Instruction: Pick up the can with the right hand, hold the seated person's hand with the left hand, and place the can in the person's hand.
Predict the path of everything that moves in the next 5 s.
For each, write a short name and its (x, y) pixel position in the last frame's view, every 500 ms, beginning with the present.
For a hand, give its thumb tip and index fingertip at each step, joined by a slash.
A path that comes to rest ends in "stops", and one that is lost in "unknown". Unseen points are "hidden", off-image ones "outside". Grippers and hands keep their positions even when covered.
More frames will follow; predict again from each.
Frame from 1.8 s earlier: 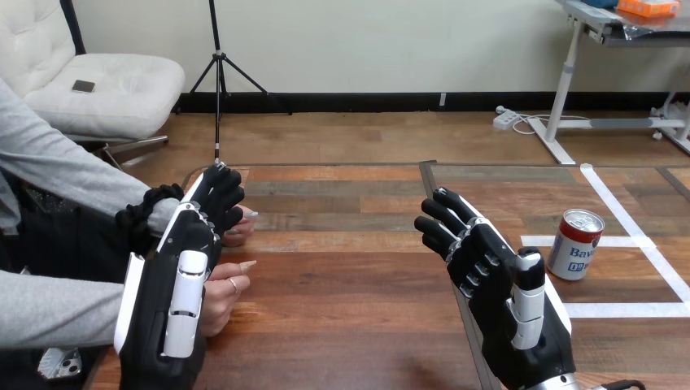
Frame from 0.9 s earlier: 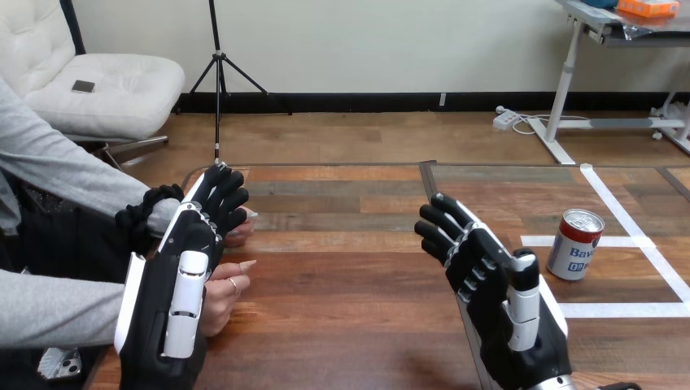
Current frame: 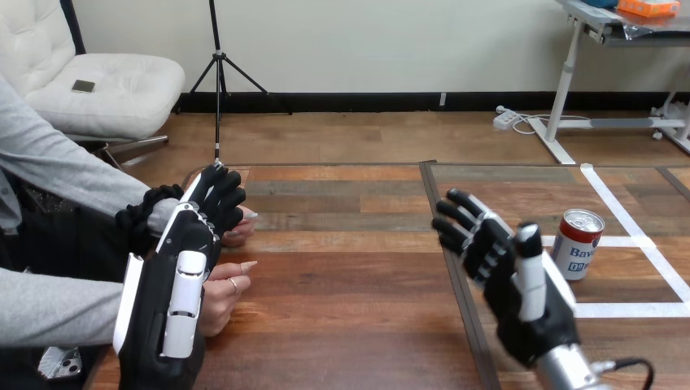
right robot hand: (527, 226)/(450, 194) (560, 192)/(486, 165) (576, 163)/(506, 141) (586, 140)/(524, 126) (584, 126)/(537, 124) (595, 116)/(557, 123) (610, 103)/(577, 115) (618, 99)/(589, 116) (615, 105)/(591, 127) (609, 117)/(598, 149) (589, 138)/(608, 162)

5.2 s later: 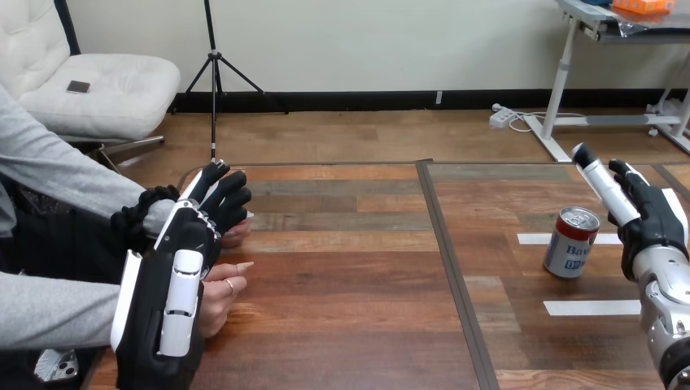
red and white beverage can: (571, 242) (571, 242) (571, 242) (571, 242) (570, 243) (565, 245) (556, 249) (553, 253) stops
left robot hand: (191, 222)/(221, 162) (192, 222)/(224, 164) (188, 221)/(219, 165) (188, 222)/(218, 165) (191, 225)/(221, 167) (189, 222)/(222, 167) (193, 224)/(229, 171) (194, 224)/(235, 174) (194, 224)/(238, 176) stops
right robot hand: (578, 148)/(612, 164) (558, 171)/(617, 168) (550, 178)/(617, 168) (542, 186)/(610, 169) (532, 197)/(597, 171) (517, 215)/(574, 178) (510, 232)/(562, 189) (514, 235)/(565, 192) (518, 238)/(568, 192) (519, 243)/(567, 196) (519, 250)/(568, 201)

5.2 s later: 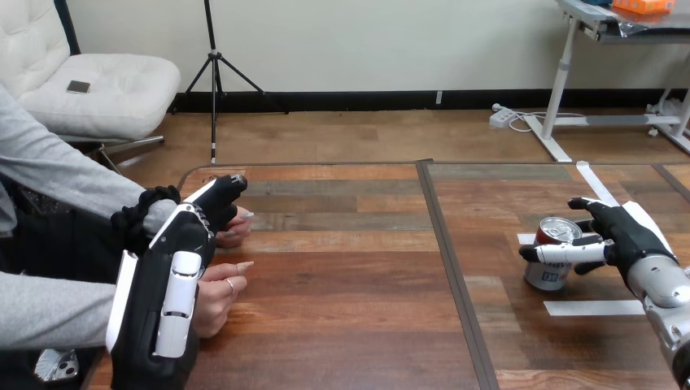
left robot hand: (191, 225)/(240, 179) (190, 225)/(240, 179) (189, 224)/(237, 178) (188, 223)/(236, 178) (188, 223)/(239, 179) (188, 223)/(241, 180) (188, 223)/(243, 182) (188, 223)/(245, 185) (188, 223)/(249, 192) (188, 224)/(252, 197) (189, 226)/(253, 200)
right robot hand: (520, 252)/(569, 203) (525, 254)/(576, 204) (524, 258)/(571, 208) (524, 260)/(566, 212) (525, 258)/(562, 214) (526, 257)/(557, 216) (529, 252)/(556, 218) (532, 248)/(557, 219) (531, 248)/(557, 219) (528, 249)/(553, 219) (525, 250)/(549, 220)

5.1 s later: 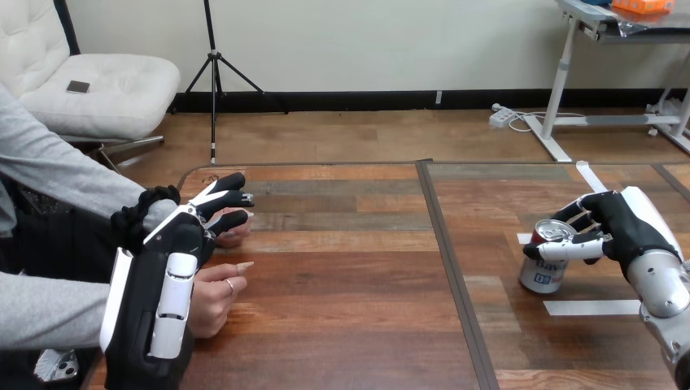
red and white beverage can: (547, 256) (537, 254) (532, 252) (527, 248) stops
left robot hand: (189, 226)/(253, 200) (191, 228)/(246, 189) (209, 234)/(244, 193) (227, 243)/(237, 192) (246, 259)/(227, 185) (256, 283)/(226, 188) (245, 297)/(220, 193) (234, 295)/(220, 191) (219, 297)/(216, 201) (206, 309)/(203, 217) (194, 323)/(193, 233)
right robot hand: (524, 250)/(549, 220) (514, 249)/(539, 217) (509, 249)/(533, 215) (504, 247)/(527, 211) stops

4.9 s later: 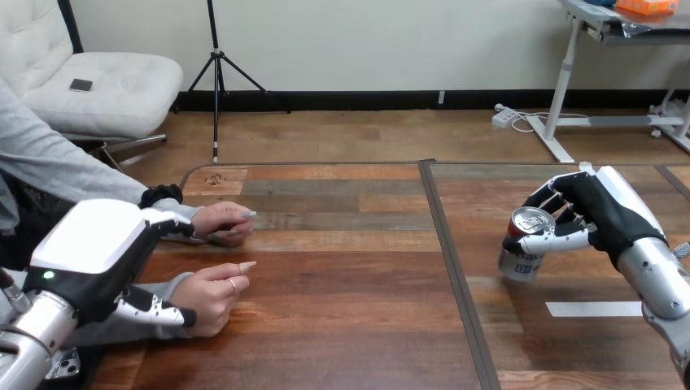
left robot hand: (195, 319)/(193, 229) (191, 338)/(193, 249) (184, 347)/(192, 256) (177, 356)/(191, 263) (165, 361)/(177, 267) (151, 364)/(159, 272) (147, 364)/(155, 268) (143, 360)/(152, 262) (141, 358)/(151, 261) (141, 358)/(150, 264) (141, 358)/(150, 270)

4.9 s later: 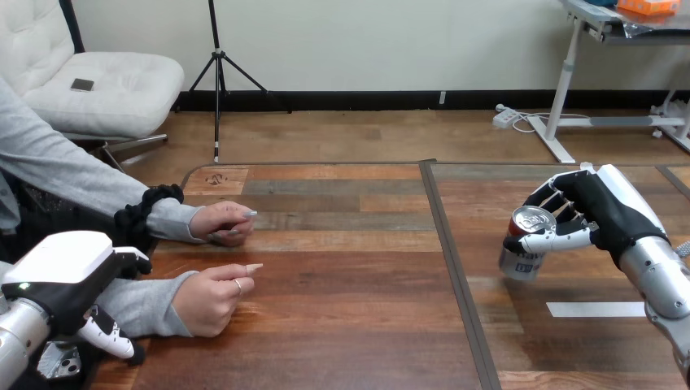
left robot hand: (141, 358)/(149, 268) (142, 358)/(152, 275) (144, 358)/(155, 278) (146, 359)/(155, 279) (147, 359)/(157, 279) (151, 356)/(162, 279) (152, 346)/(165, 278) (157, 343)/(168, 274) (161, 340)/(171, 270) (166, 336)/(174, 266) (169, 332)/(175, 264)
human hand (with ring) on the left: (259, 265)/(253, 284) (259, 265)/(253, 284) (259, 265)/(253, 284) (259, 265)/(253, 284) (260, 265)/(254, 285) (262, 267)/(255, 286) (265, 270)/(258, 289) (270, 274)/(262, 291) (274, 277)/(266, 293) (278, 281)/(269, 296) (278, 284)/(270, 300)

